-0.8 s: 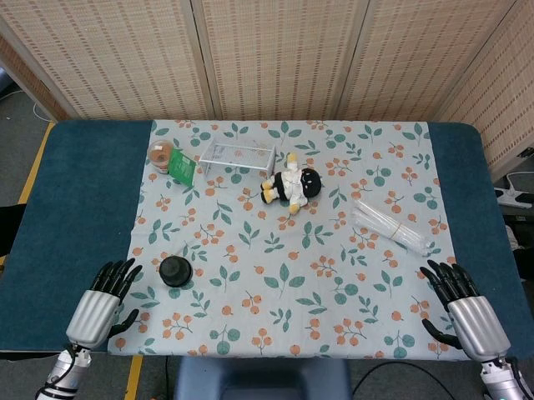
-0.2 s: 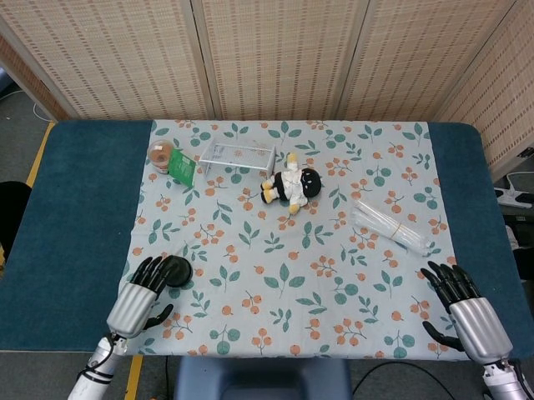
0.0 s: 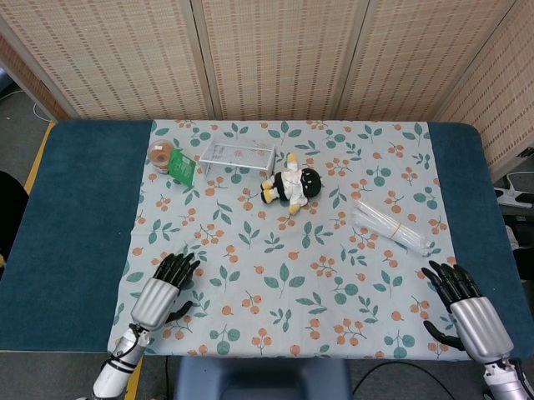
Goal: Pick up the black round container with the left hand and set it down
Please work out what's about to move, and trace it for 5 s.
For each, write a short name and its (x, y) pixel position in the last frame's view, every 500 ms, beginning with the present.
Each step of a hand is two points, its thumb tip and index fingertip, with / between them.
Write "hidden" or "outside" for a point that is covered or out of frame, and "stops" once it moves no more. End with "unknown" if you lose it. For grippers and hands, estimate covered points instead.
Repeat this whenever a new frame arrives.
black round container lid: (174, 271) (174, 271) (174, 271) (173, 268) (165, 257) (142, 232) (132, 221) (146, 237) (165, 253) (169, 258) (172, 262)
black round container base with dice: hidden hidden (176, 272) (174, 269) (170, 258) (149, 232) (136, 219) (153, 238) (167, 254) (171, 258) (174, 263)
left hand: (191, 302)/(199, 262) (189, 293)/(199, 255) (184, 288)/(191, 251) (178, 286)/(184, 247) (170, 275)/(171, 235) (156, 247)/(148, 222) (145, 234)/(141, 217) (150, 249)/(155, 218) (171, 264)/(179, 238) (173, 273)/(181, 234) (173, 278)/(182, 234)

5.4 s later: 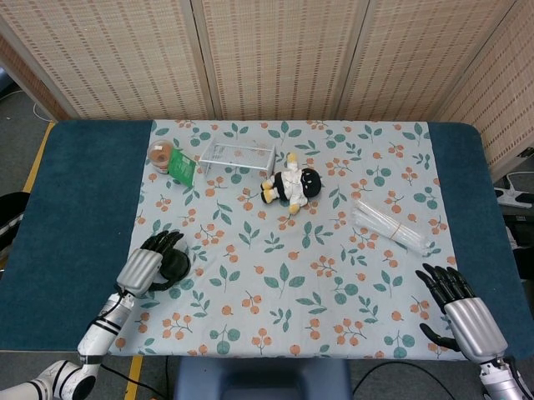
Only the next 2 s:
black round container lid: (174, 265) (173, 262) (155, 254) (146, 250) (147, 251)
left hand: (173, 282)/(184, 234) (172, 281)/(184, 247) (154, 272)/(164, 242) (145, 266)/(153, 227) (139, 285)/(142, 241)

